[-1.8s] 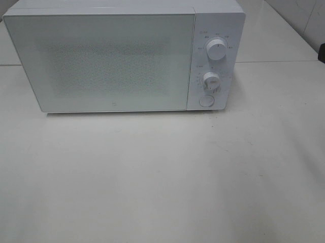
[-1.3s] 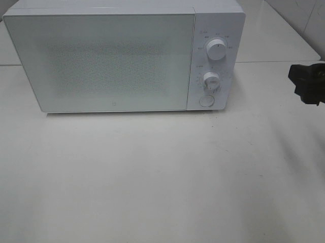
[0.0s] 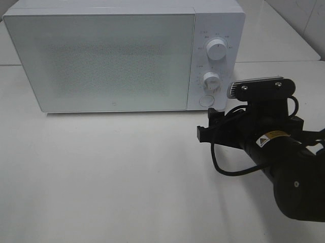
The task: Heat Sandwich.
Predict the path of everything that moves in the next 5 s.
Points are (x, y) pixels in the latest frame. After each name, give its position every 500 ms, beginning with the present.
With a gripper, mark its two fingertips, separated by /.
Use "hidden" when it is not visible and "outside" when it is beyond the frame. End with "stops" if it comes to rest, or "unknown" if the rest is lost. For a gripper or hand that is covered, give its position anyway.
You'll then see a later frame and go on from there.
white microwave door: (108, 62) (108, 62) (108, 62) (108, 62) (108, 62) (108, 62) (108, 62) (108, 62) (108, 62) (108, 62) (100, 78)
black robot gripper: (210, 110)/(214, 110) (211, 108)/(215, 109) (213, 107)/(216, 109) (220, 109)/(222, 112) (224, 114)/(224, 118) (216, 111)/(216, 115) (210, 105)/(210, 109) (208, 101)/(208, 105) (207, 100)/(207, 103) stops

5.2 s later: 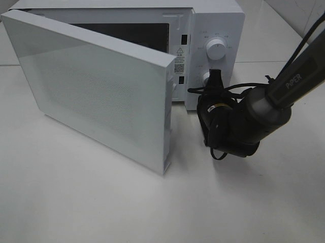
white microwave door: (94, 89) (65, 110) (61, 115) stops
black robot gripper: (204, 99)/(204, 102) (204, 99)/(204, 102) (204, 97)/(204, 101) (202, 99)/(202, 102) (198, 110)/(199, 114) (191, 130)/(193, 133) (190, 142)/(193, 143) (199, 145)/(203, 144) (206, 148)/(208, 146) (211, 151)/(210, 148) (210, 146)/(208, 143)

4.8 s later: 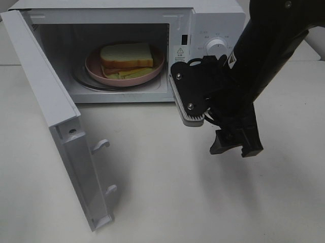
pink plate with sandwich: (125, 65) (125, 65) (125, 65) (125, 65) (125, 65) (125, 65) (125, 65) (125, 65) (125, 66) (124, 67) (120, 69)
black robot gripper: (214, 152)/(212, 149) (203, 137)/(202, 133) (192, 121)/(191, 117) (174, 116)/(172, 110) (155, 110)/(153, 102) (140, 105)/(138, 96) (140, 106)/(138, 97) (141, 104)/(138, 96) (142, 97)/(139, 88) (144, 91)/(141, 82) (146, 89)/(144, 80)

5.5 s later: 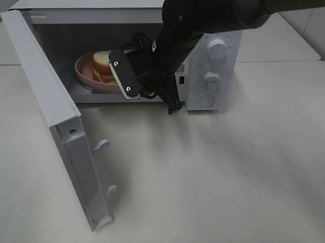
pink plate with sandwich: (116, 71) (117, 76) (132, 82) (149, 88) (174, 98) (211, 103) (251, 107) hidden hidden hidden hidden
black robot gripper: (148, 88)/(146, 79) (154, 92)/(153, 84) (174, 98)/(173, 89) (195, 105)/(195, 95) (225, 116)/(225, 105) (265, 122)/(266, 111) (306, 127)/(309, 115) outside outside outside outside

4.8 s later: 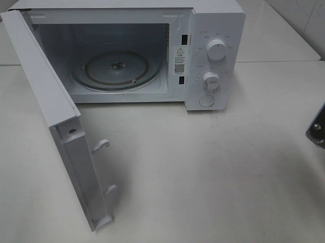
black robot gripper: outside (324, 147)/(324, 137) (324, 144)/(324, 134) (324, 146)/(324, 137) (322, 154)/(324, 147) (312, 162)/(319, 156) (308, 168)/(320, 158) (303, 174)/(321, 161) (293, 170)/(317, 160) outside outside

